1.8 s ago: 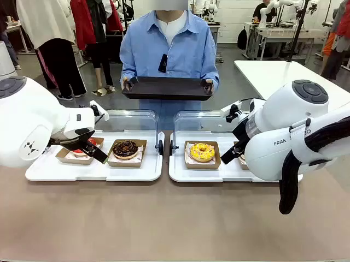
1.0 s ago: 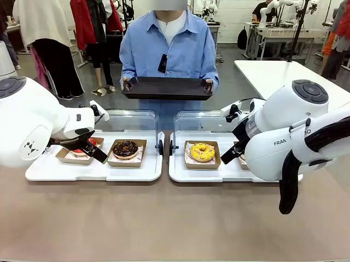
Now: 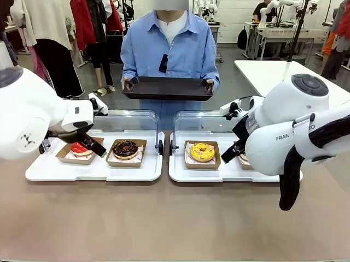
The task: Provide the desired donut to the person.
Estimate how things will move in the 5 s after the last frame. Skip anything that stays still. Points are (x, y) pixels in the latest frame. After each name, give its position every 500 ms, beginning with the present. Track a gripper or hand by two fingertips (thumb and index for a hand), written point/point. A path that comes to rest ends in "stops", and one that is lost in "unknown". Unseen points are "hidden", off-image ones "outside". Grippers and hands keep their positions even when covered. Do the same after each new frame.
hand on the right: (207, 81)/(209, 91) (207, 81)/(209, 91) (208, 81)/(210, 90) (208, 81)/(210, 90) (208, 82)/(210, 90) (209, 82)/(211, 91) (209, 82)/(211, 91) (210, 81)/(212, 91) (215, 77)/(214, 93) (241, 82)/(246, 94) (258, 88)/(267, 100)
robot's left gripper: (103, 152)/(85, 140) (87, 124)/(69, 110) (80, 108)/(61, 94) (81, 111)/(63, 97) (64, 108)/(63, 98) (19, 107)/(33, 94) outside/(19, 93) outside/(7, 94) stops
robot's right gripper: (243, 148)/(225, 160) (263, 113)/(243, 126) (274, 88)/(251, 100) (273, 90)/(251, 102) (277, 89)/(270, 98) (302, 101)/(307, 110) (320, 100)/(332, 111) (327, 102)/(340, 113) stops

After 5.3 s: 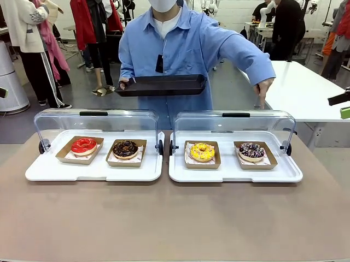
hand on the right: (256, 92)/(262, 109) (253, 90)/(259, 108) (250, 89)/(256, 107) (250, 87)/(256, 105) (251, 86)/(257, 104) (253, 86)/(258, 102) (253, 87)/(258, 103) (253, 87)/(258, 105) stops
robot's right gripper: (328, 104)/(340, 115) (328, 104)/(340, 115) (328, 104)/(340, 115) (321, 115)/(333, 128) (286, 138)/(296, 154) (267, 146)/(274, 162) (267, 146)/(274, 162) (272, 147)/(280, 165) (273, 154)/(280, 172) (271, 158)/(277, 176) (269, 158)/(275, 175)

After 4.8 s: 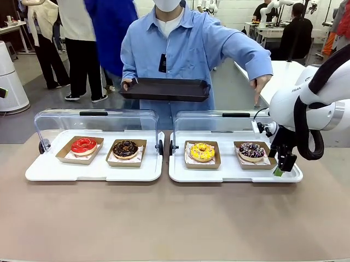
white-drizzled chocolate donut in paper box: (255, 155) (255, 155) (255, 155) (255, 155) (254, 155) (253, 154) (253, 148) (254, 140) (252, 108) (245, 95) (245, 93)
hand on the left: (131, 81)/(126, 90) (131, 81)/(126, 90) (131, 81)/(126, 90) (132, 81)/(126, 90) (132, 81)/(127, 90) (132, 81)/(127, 91) (132, 80)/(127, 90) (132, 79)/(127, 88) (131, 79)/(127, 88) (129, 77)/(124, 87) (124, 77)/(118, 89)
hand on the right: (253, 87)/(255, 106) (253, 87)/(255, 106) (252, 87)/(255, 105) (252, 87)/(254, 104) (241, 88)/(241, 103) (222, 89)/(219, 102) (214, 86)/(213, 98) (209, 83)/(211, 93) (207, 82)/(210, 92) (208, 80)/(210, 90) (211, 80)/(214, 93)
robot's right gripper: (270, 158)/(276, 175) (269, 158)/(274, 174) (268, 159)/(273, 175) (269, 168)/(270, 173) (268, 170)/(269, 172) (266, 167)/(266, 167) (267, 168)/(267, 168) (275, 154)/(275, 154) (276, 117)/(277, 117) (265, 101)/(265, 101) (267, 100)/(267, 100)

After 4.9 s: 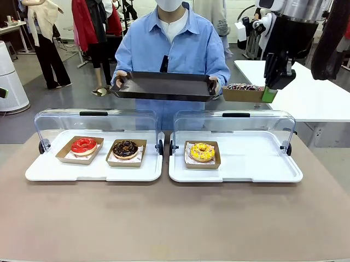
white-drizzled chocolate donut in paper box: (245, 93) (244, 93) (244, 93) (236, 79) (219, 67) (199, 68) (194, 85) (197, 96) (198, 100) stops
black serving tray: (164, 86) (164, 97) (165, 100) (166, 101) (167, 101) (166, 100) stops
hand on the left: (126, 75)/(119, 86) (119, 84)/(113, 99) (119, 86)/(113, 103) stops
hand on the right: (210, 78)/(213, 91) (214, 86)/(217, 102) (215, 89)/(218, 105) (216, 89)/(220, 105) (217, 89)/(220, 105) (219, 88)/(221, 104) (220, 88)/(221, 104) (220, 87)/(221, 103) stops
robot's right gripper: (266, 100)/(267, 100) (267, 100)/(267, 100) (267, 100)/(267, 100) (266, 99)/(266, 99) (237, 66)/(237, 66) (211, 79)/(211, 79) (210, 91)/(210, 91) (214, 104)/(214, 105) (214, 105)/(218, 111) (214, 104)/(218, 113) (214, 99)/(221, 113)

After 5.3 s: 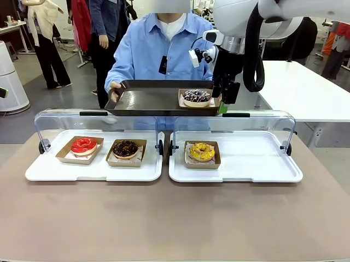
white-drizzled chocolate donut in paper box: (197, 99) (195, 97) (192, 97) (193, 93) (193, 89) (192, 86) (194, 88) (196, 89) (197, 89) stops
black serving tray: (165, 98) (162, 97) (160, 97) (161, 94) (163, 89) (165, 86) (168, 88) (171, 89) stops
hand on the left: (120, 86)/(115, 101) (117, 86)/(112, 100) (114, 86)/(109, 100) (116, 83)/(111, 97) (121, 79)/(116, 91) (127, 76)/(123, 87) (131, 78)/(127, 88) (133, 79)/(129, 90) (134, 79)/(130, 90) (134, 79)/(130, 89) (132, 77)/(128, 87)
hand on the right: (217, 86)/(219, 100) (213, 85)/(215, 98) (210, 84)/(213, 98) (211, 82)/(213, 95) (210, 78)/(212, 90) (208, 76)/(210, 87) (209, 78)/(211, 89) (211, 79)/(213, 90) stops
robot's right gripper: (214, 98)/(221, 112) (223, 83)/(233, 96) (280, 81)/(298, 95) (299, 108)/(316, 126) (297, 109)/(313, 128) (297, 110)/(314, 128) (297, 110)/(314, 128) (300, 114)/(322, 132) (332, 97)/outside (340, 123)/outside (336, 126)/outside

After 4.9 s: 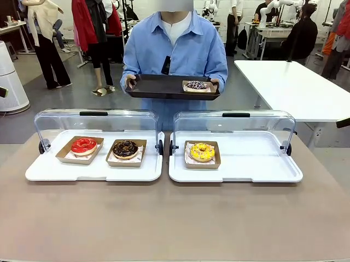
hand on the left: (135, 77)/(131, 87) (120, 73)/(117, 86) (126, 86)/(125, 106) (131, 89)/(129, 109) (129, 90)/(127, 109) (126, 91)/(125, 110) (124, 91)/(124, 110) (125, 90)/(124, 109) stops
robot's left gripper: outside/(9, 95) outside/(9, 95) outside/(9, 95) outside/(9, 95) outside/(9, 95) outside/(14, 89) (18, 152)/(42, 132) (68, 168)/(85, 149) (83, 163)/(95, 144) (87, 165)/(99, 146) (90, 172)/(103, 154)

